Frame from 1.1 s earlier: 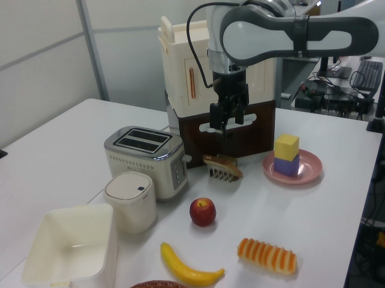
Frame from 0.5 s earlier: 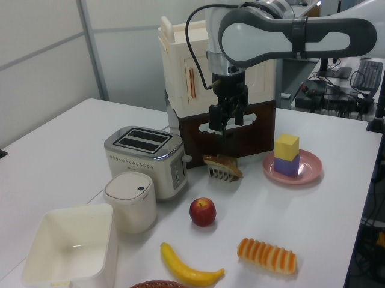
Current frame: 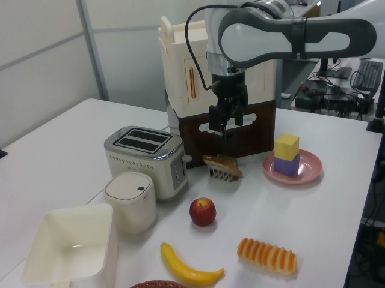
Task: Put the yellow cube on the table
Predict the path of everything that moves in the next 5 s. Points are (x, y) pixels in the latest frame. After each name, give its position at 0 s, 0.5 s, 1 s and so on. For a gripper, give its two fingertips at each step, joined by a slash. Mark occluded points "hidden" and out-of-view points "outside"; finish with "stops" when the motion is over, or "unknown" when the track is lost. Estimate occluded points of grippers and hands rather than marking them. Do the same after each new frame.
gripper: (238, 126)/(221, 141) (237, 126)/(221, 142) (238, 128)/(221, 144) (245, 126)/(230, 143) (270, 110)/(259, 125) (289, 102)/(278, 117) (301, 112)/(291, 126) (303, 121)/(293, 135) (302, 127)/(292, 140) (299, 133)/(287, 146) (297, 133)/(286, 146)

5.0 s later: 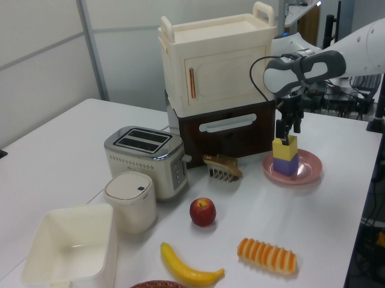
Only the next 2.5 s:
yellow cube: (285, 148) (286, 147) (286, 147) (286, 142) (255, 175) (257, 206)
gripper: (297, 134)/(286, 146) (299, 127)/(287, 140) (297, 134)/(285, 146) (291, 142)/(284, 149) (249, 147)/(242, 157) (225, 152)/(210, 169)

